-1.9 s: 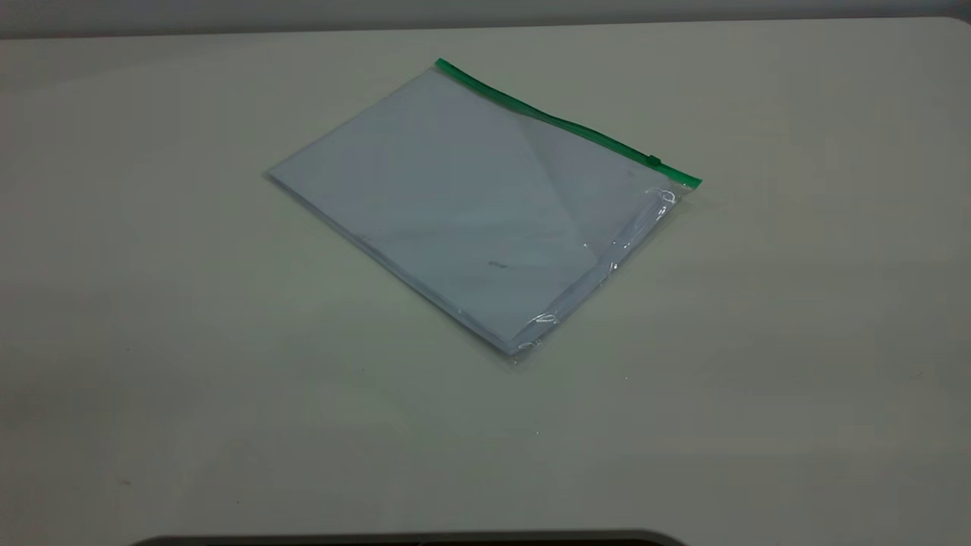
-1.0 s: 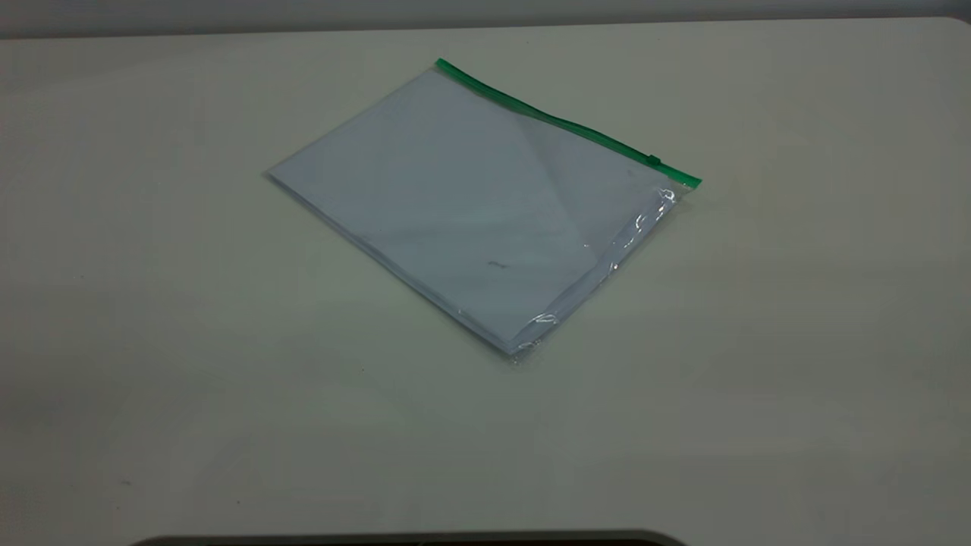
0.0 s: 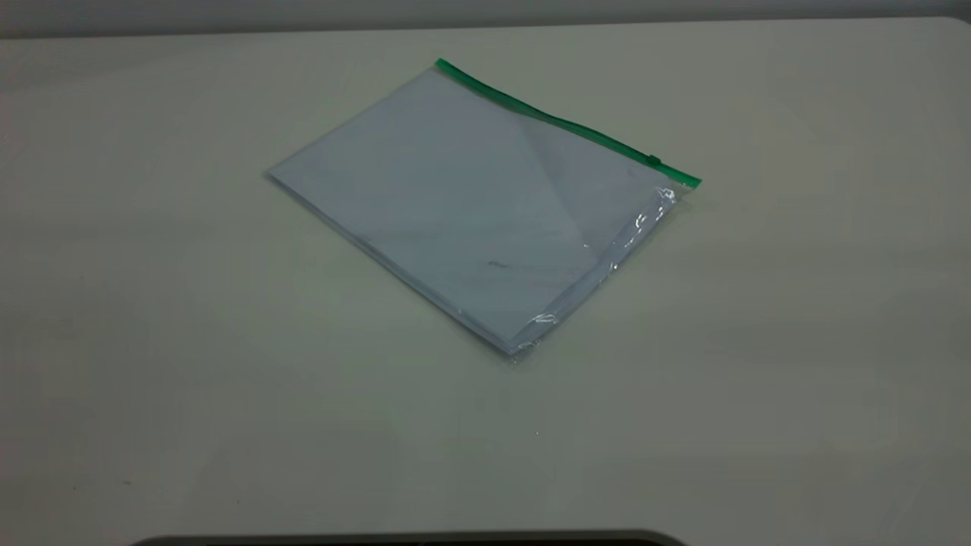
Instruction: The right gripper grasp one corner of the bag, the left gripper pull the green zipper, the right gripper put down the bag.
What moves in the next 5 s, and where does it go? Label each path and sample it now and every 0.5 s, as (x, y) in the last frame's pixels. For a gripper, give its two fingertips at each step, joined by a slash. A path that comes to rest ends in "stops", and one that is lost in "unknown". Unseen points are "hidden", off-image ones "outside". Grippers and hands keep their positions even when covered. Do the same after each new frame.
clear plastic bag with green zipper: (479, 200) (479, 200) (479, 200) (479, 200) (479, 200) (479, 200) (479, 200) (471, 201) (440, 206) (397, 229) (325, 237)
robot's left gripper: outside outside outside outside (167, 6)/(223, 7) (187, 16)/(242, 14) (188, 14)/(243, 13) (188, 10)/(243, 9) outside outside (314, 2)/(319, 34)
robot's right gripper: outside outside outside (809, 87)/(867, 102) (703, 156)/(744, 174) (674, 182)/(711, 199) (655, 189)/(688, 206) (632, 188)/(649, 199) (607, 147)/(608, 148) (522, 152)/(522, 152) (398, 146)/(399, 145)

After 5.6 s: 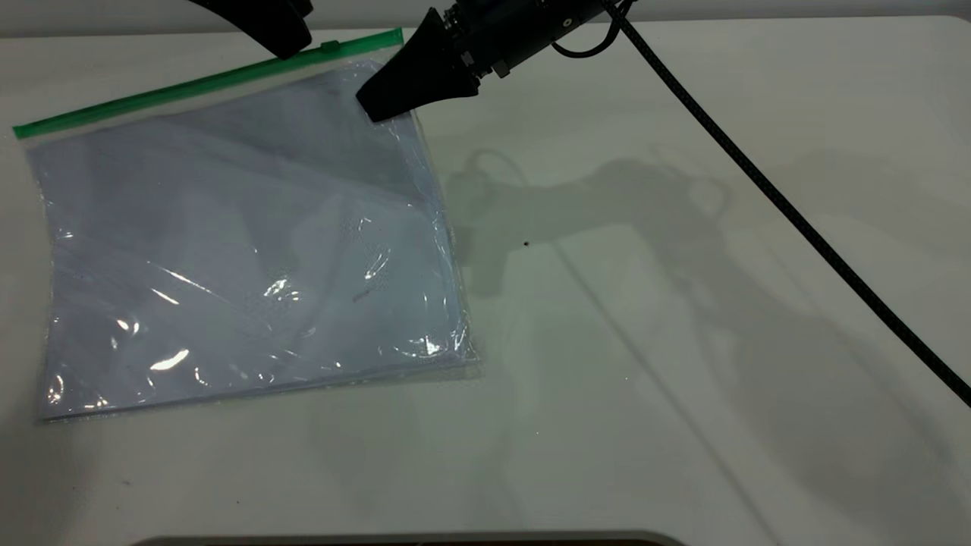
clear plastic bag with green zipper: (247, 232) (247, 232) (247, 232) (249, 231) (289, 211) (338, 186) (379, 184) (405, 210) (431, 237) stops
robot's left gripper: (303, 18)/(301, 54) (329, 52)/(327, 91) (347, 45)/(346, 74) (345, 62)/(345, 65) (328, 66)/(328, 70) (231, 68)/(231, 72) (174, 80)/(175, 83) (176, 78)/(177, 82) outside/(176, 18) outside outside
robot's right gripper: (363, 104)/(363, 103) (362, 103)/(363, 102) (362, 103)/(363, 102) (363, 103)/(363, 102) (389, 84)/(389, 83) (479, 34)/(479, 34) (538, 23)/(539, 24) (562, 23)/(566, 24) (604, 1)/(627, 4) outside outside

